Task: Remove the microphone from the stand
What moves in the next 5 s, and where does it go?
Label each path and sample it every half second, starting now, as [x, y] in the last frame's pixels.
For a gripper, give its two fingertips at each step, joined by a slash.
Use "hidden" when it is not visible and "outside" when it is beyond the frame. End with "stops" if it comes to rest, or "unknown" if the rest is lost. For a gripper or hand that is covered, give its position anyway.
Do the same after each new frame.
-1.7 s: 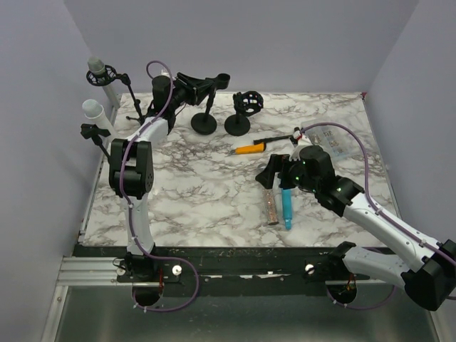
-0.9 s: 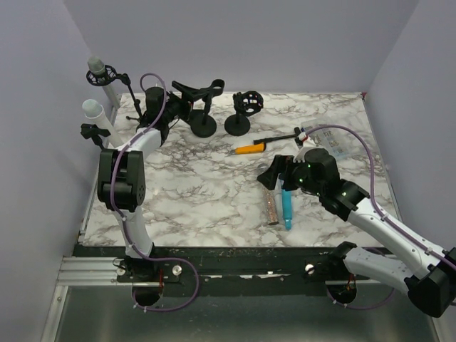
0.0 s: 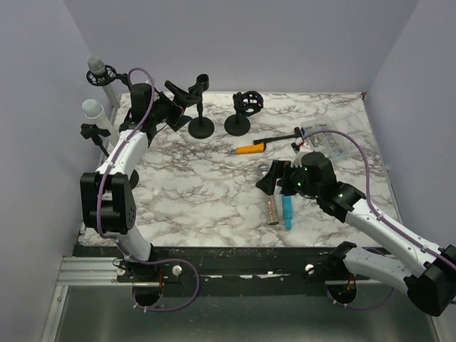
white microphone: [100, 120] [100, 120] [100, 120] hidden hidden hidden [156, 139] [192, 147] [210, 153] [215, 158] [217, 164]
black round-base stand with spring clip: [113, 158] [113, 158] [113, 158] [113, 158] [114, 158] [118, 156] [166, 167] [189, 173] [205, 178] [212, 182] [212, 183]
robot's left gripper: [191, 116]/[200, 98] [178, 126]/[197, 121] [111, 143]/[142, 133] [89, 125]/[119, 112] [90, 117]/[109, 110] [110, 117]/[124, 114] [153, 118]/[167, 119] [193, 131]/[206, 135] [214, 142]/[226, 149] [212, 141]/[230, 150] [201, 134]/[226, 151]
robot's right gripper: [257, 183]/[277, 182] [257, 184]/[277, 182] [257, 184]/[277, 181] [259, 184]/[279, 181] [259, 184]/[279, 182] [258, 184]/[278, 183] [253, 186]/[273, 185] [245, 185]/[264, 184] [233, 185]/[252, 181] [231, 180]/[250, 175] [230, 175]/[250, 168]

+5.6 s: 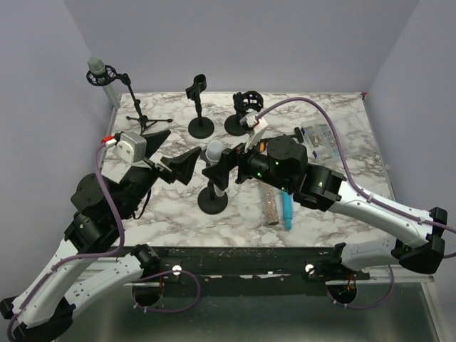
white microphone: [217, 166] [217, 166] [219, 163] [227, 158] [229, 160] [229, 160] [230, 160] [249, 156] [252, 189] [253, 199] [255, 200]
black round-base stand with spring clip: [212, 183] [212, 183] [212, 183] [215, 183] [215, 185] [215, 185] [217, 187] [211, 184] [197, 173] [185, 167] [183, 165]
robot's left gripper: [172, 131]/[201, 147] [163, 131]/[194, 142] [165, 136]/[195, 145] [171, 137]/[195, 147] [195, 143]/[206, 162] [214, 146]/[219, 170] [219, 158]/[220, 162] [212, 155]/[215, 163] [186, 141]/[194, 144] [170, 137]/[179, 138] [163, 137]/[189, 139]
robot's right gripper: [204, 167]/[226, 153] [201, 159]/[223, 149] [209, 161]/[220, 152] [219, 159]/[225, 147] [223, 161]/[227, 149] [223, 162]/[226, 150] [222, 161]/[226, 149] [250, 142]/[259, 133] [242, 182]/[252, 180] [243, 186]/[253, 184] [241, 186]/[257, 184]

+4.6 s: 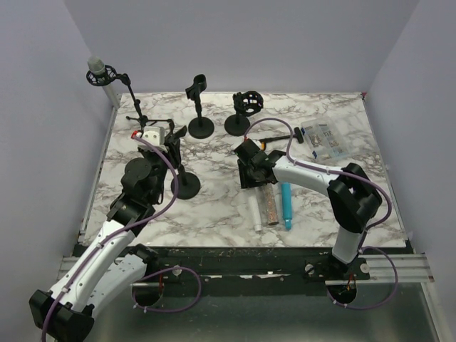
black round-base stand with spring clip: [182, 165] [183, 165] [183, 165] [183, 165] [183, 164] [182, 155] [173, 133] [173, 121] stops
robot's left gripper: [169, 137]/[179, 138] [162, 137]/[190, 138] [151, 124]/[179, 125] [172, 130]/[185, 132] [177, 146]/[181, 146] [174, 124]/[178, 124] [168, 100]/[172, 100] [167, 94]/[175, 93] [149, 85]/[177, 81] [116, 79]/[143, 68] [105, 85]/[130, 71]
robot's right gripper: [244, 185]/[254, 184] [240, 186]/[258, 183] [232, 174]/[255, 169] [238, 175]/[260, 168] [240, 180]/[262, 172] [242, 180]/[264, 171] [250, 178]/[272, 170] [251, 179]/[273, 173] [248, 182]/[269, 175] stops

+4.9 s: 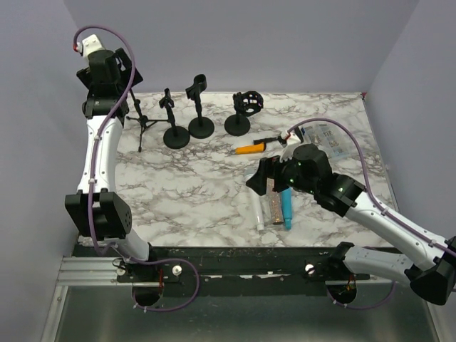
black tripod stand with shock mount: [131, 104] [131, 104] [128, 107] [122, 113] [125, 143] [163, 160] [185, 162] [189, 161] [186, 162] stops
silver microphone: hidden [105, 83] [101, 85] [93, 92] [97, 117] [139, 130] [167, 133] stops
robot's left gripper: [105, 84]/[130, 70] [112, 89]/[133, 75] [114, 88]/[127, 78] [111, 92]/[117, 88] [112, 120]/[119, 116] [158, 138]/[166, 136] [188, 144]/[197, 144] [188, 143]/[196, 143] [171, 146]/[200, 142] [147, 146]/[178, 143] [128, 131]/[161, 122]
robot's right gripper: [247, 182]/[268, 175] [244, 184]/[265, 177] [244, 182]/[265, 177] [245, 181]/[267, 175] [244, 184]/[265, 177] [241, 185]/[260, 178] [235, 187]/[254, 182] [236, 187]/[255, 182] [237, 186]/[256, 181] stops

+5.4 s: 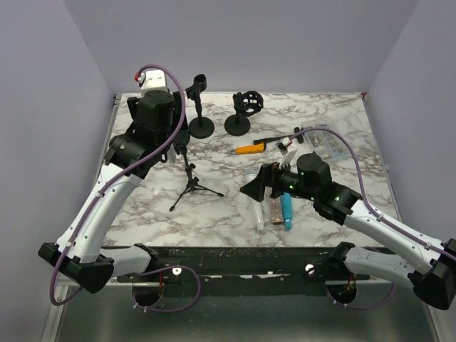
silver microphone: [167, 135] [167, 135] [167, 135] hidden [134, 98] [197, 127] [237, 175] [240, 185] [237, 190] [240, 192] [243, 196]
robot's left gripper: [150, 116]/[176, 113] [153, 123]/[173, 120] [154, 121]/[170, 119] [151, 115]/[167, 114] [107, 85]/[129, 82] [164, 102]/[180, 105] [226, 151]/[235, 156] [232, 161]/[240, 166] [222, 157]/[239, 166] [195, 145]/[218, 158] [180, 139]/[206, 149]
robot's right gripper: [241, 188]/[258, 181] [242, 188]/[258, 181] [242, 189]/[259, 182] [242, 189]/[258, 182] [241, 188]/[258, 182] [248, 185]/[268, 177] [245, 177]/[262, 168] [232, 183]/[240, 176] [231, 186]/[234, 184] [233, 188]/[240, 187] [237, 190]/[244, 191]

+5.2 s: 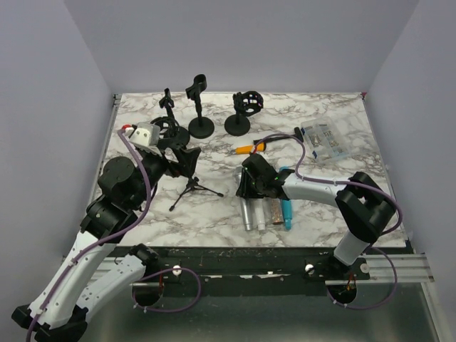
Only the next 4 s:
robot's left gripper: [172, 139]/[199, 147] [150, 140]/[180, 142] [148, 140]/[178, 142] stops
robot's right gripper: [239, 193]/[247, 194] [239, 193]/[250, 193] [231, 182]/[249, 182] [205, 164]/[221, 169] [196, 155]/[208, 165] [191, 162]/[200, 170] [187, 166]/[191, 170] [185, 168]/[188, 172] [184, 169]/[185, 172]

